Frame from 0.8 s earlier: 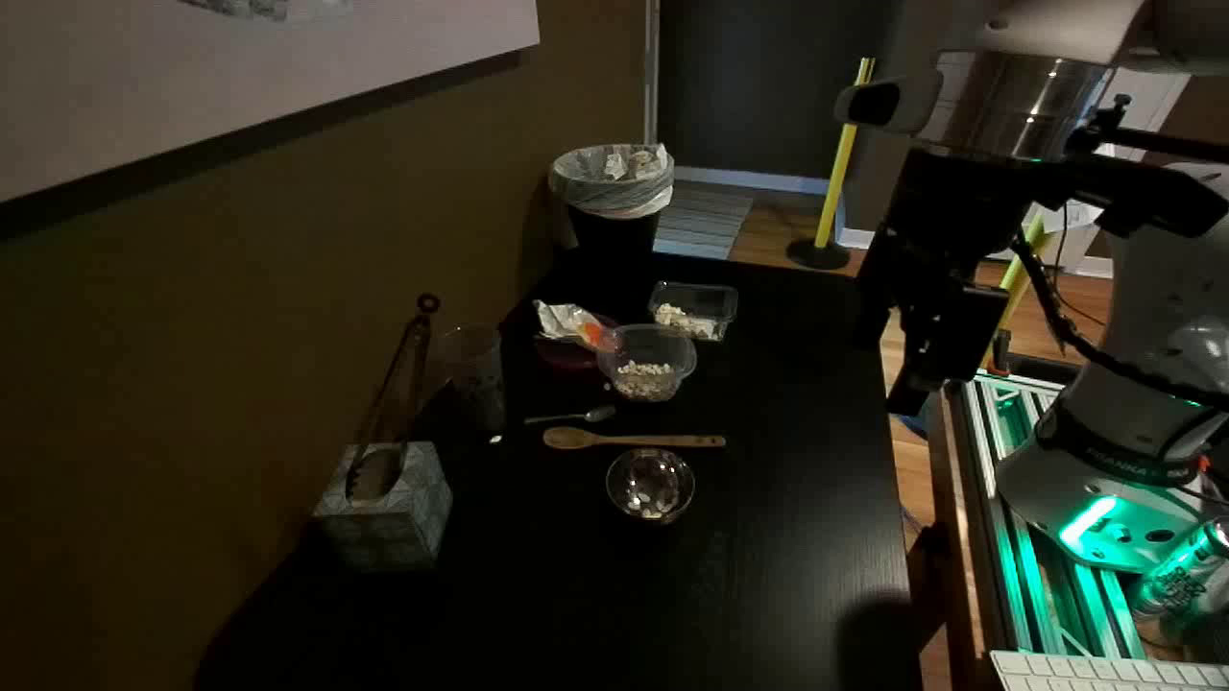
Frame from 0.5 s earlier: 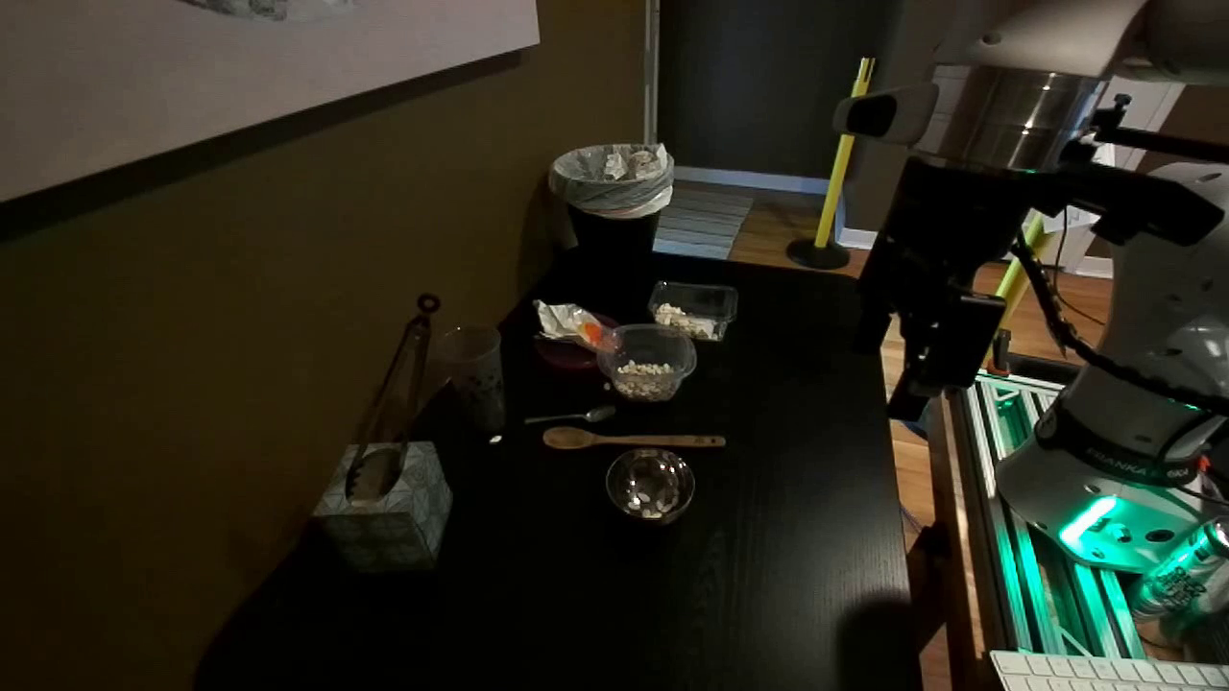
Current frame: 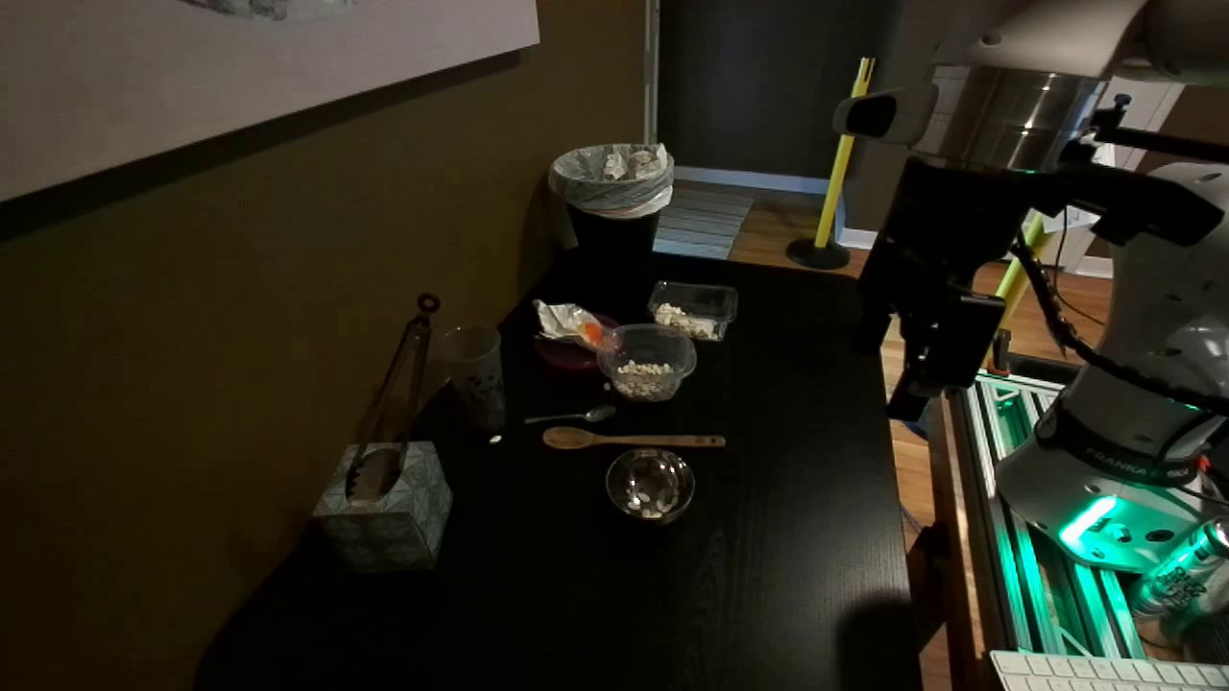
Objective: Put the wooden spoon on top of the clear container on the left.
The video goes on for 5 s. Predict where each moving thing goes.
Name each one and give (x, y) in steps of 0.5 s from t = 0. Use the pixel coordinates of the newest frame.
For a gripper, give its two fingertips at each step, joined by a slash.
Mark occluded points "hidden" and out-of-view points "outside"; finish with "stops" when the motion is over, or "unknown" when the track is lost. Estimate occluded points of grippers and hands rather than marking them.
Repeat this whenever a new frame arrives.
gripper: (861, 353)/(896, 413) (861, 353)/(896, 413) (838, 336)/(859, 390) (734, 295)/(714, 325) (714, 306)/(693, 337) (691, 333)/(665, 356) (638, 387)/(613, 416) (636, 389)/(609, 418) (621, 412)/(589, 436) (620, 427)/(591, 458) (627, 424)/(599, 456)

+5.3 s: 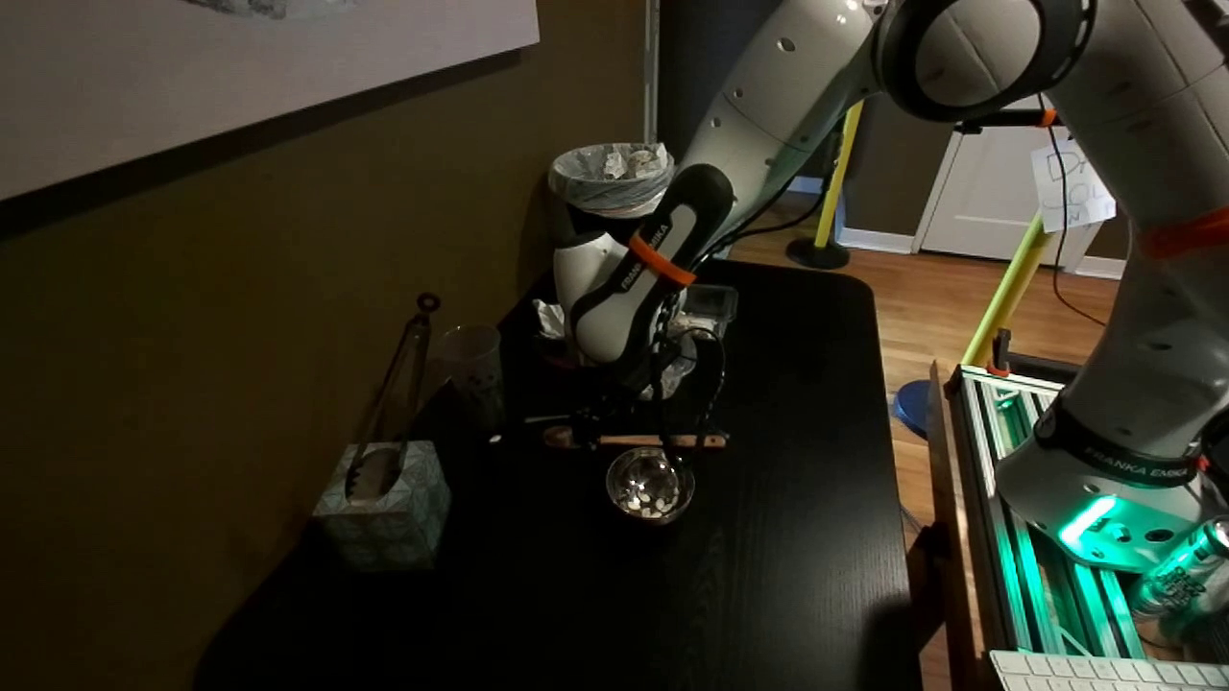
wooden spoon: (634, 440) (633, 440) (616, 445) (641, 409) (667, 366) (673, 341) (667, 338) (658, 341) (655, 334) (657, 331) (648, 336)
gripper: (627, 426)/(600, 456) (616, 435)/(604, 447) (601, 435)/(596, 440) (617, 410)/(614, 417) (632, 359)/(630, 366) (641, 343)/(638, 350) (664, 324)/(661, 329) (639, 341)/(636, 346) (631, 334)/(629, 339) (636, 327)/(635, 332) (624, 334)/(624, 340)

